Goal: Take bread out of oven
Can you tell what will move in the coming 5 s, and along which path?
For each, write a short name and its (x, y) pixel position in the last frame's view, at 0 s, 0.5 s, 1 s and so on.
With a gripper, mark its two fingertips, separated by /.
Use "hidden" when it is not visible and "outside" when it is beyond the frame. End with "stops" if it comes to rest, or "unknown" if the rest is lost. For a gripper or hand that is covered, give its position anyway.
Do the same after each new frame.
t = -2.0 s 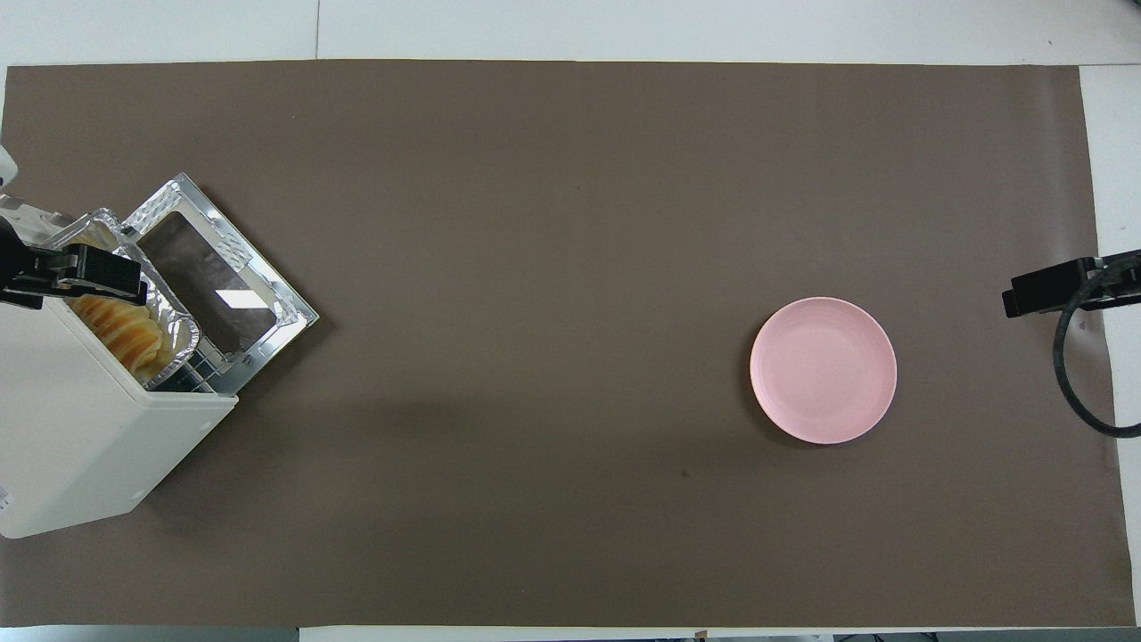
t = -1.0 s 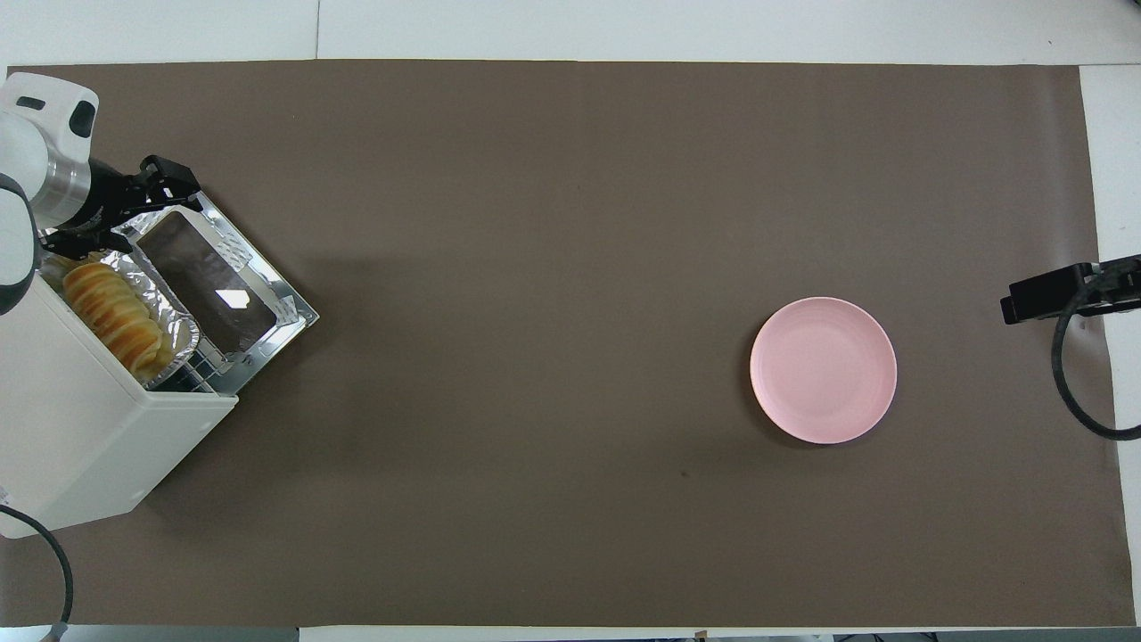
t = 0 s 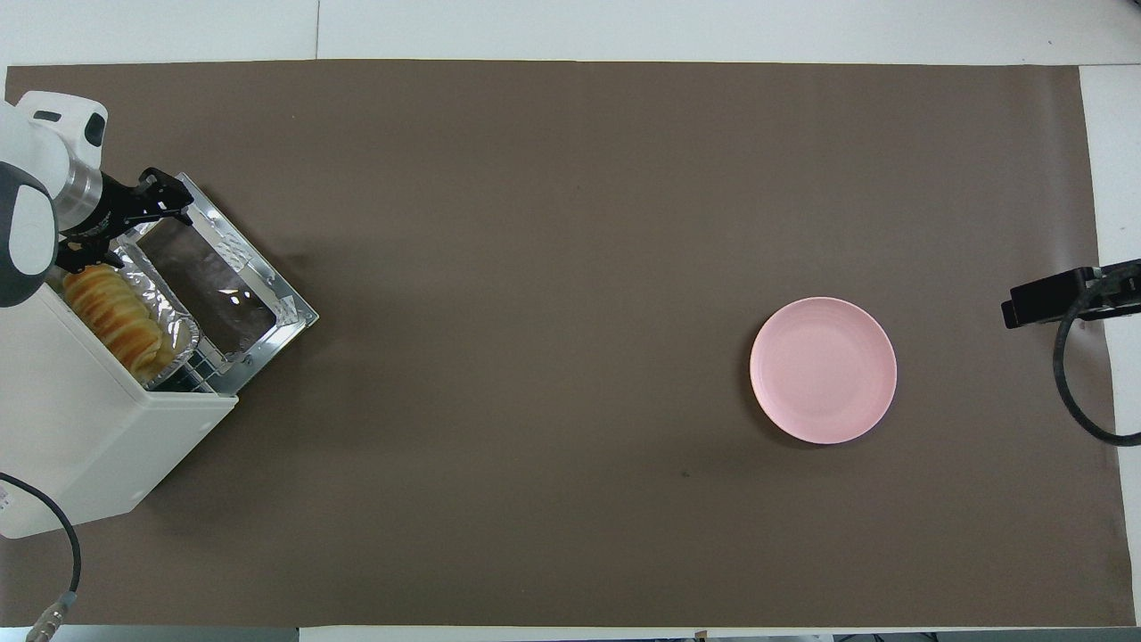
aluminium foil tray: (118, 300) (118, 300) (148, 303) (199, 288) (405, 260) (479, 282) (493, 293) stops
golden ridged bread: (114, 316) (114, 316) (140, 310) (196, 283) (400, 263) hidden hidden (490, 296) stops
robot's left gripper: (180, 217)/(117, 257) (192, 237)/(137, 275) (186, 267)/(172, 277) (211, 248)/(210, 249) (453, 218)/(452, 219) (531, 270)/(530, 270) (534, 283)/(533, 283) (541, 227)/(496, 236) (268, 187)/(190, 218) (121, 290)/(26, 316) (146, 316)/(52, 337)
robot's right gripper: (1118, 303)/(1012, 315) (1116, 303)/(1011, 315) (1116, 303)/(1011, 315) (1116, 303)/(1011, 315) (1116, 304)/(1010, 315) (1101, 310)/(998, 322) (1036, 298)/(939, 311) (927, 309)/(837, 317) (791, 281)/(712, 281) (638, 268)/(567, 259) (586, 269)/(522, 260)

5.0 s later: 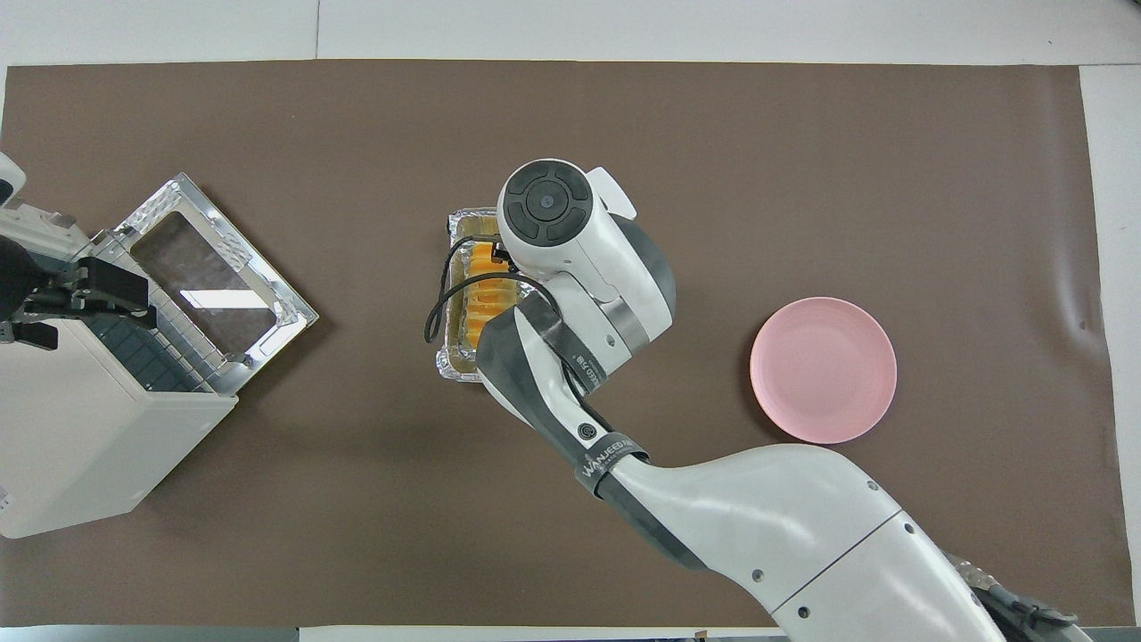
aluminium foil tray: (494, 294) (494, 294) (503, 298) (553, 271) (690, 220) (784, 195) (782, 198) (781, 198) (783, 199) (793, 203) (798, 208)
golden ridged bread: (490, 296) (490, 296) (498, 299) (549, 274) (683, 229) (774, 203) (773, 205) (772, 205) (773, 206) (787, 216) (820, 246)
robot's left gripper: (146, 316)/(52, 337) (124, 313)/(27, 333) stops
robot's right gripper: (587, 269)/(523, 260) (581, 272)/(521, 268) (557, 267)/(543, 266) (577, 254)/(575, 254) (732, 176)/(731, 176) (820, 150)/(819, 150) (823, 173)/(796, 177) (822, 173)/(760, 184) (792, 187)/(749, 195) (783, 200)/(773, 201) (816, 219)/(809, 221)

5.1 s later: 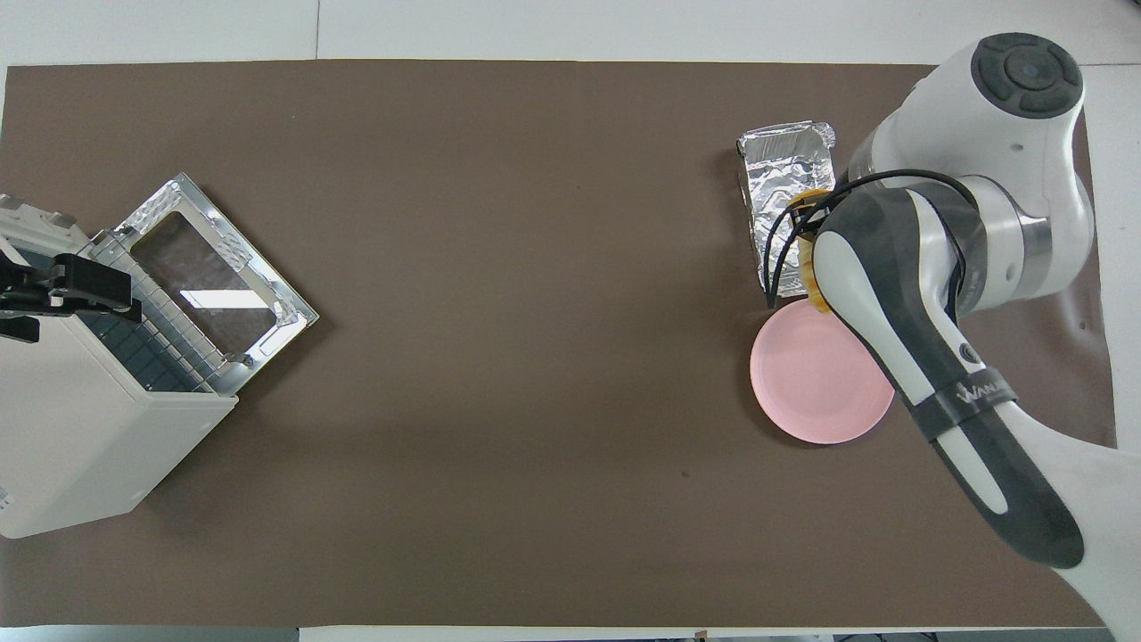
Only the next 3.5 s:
golden ridged bread: (827, 253) (835, 365) (825, 401) (830, 393) stops
robot's right gripper: (824, 236)/(817, 238) (835, 353)/(828, 354) (824, 387)/(818, 388) (849, 374)/(810, 382) (960, 322)/(879, 341) (1088, 333)/(989, 360) outside/(1042, 354) (1117, 313)/(1017, 331)

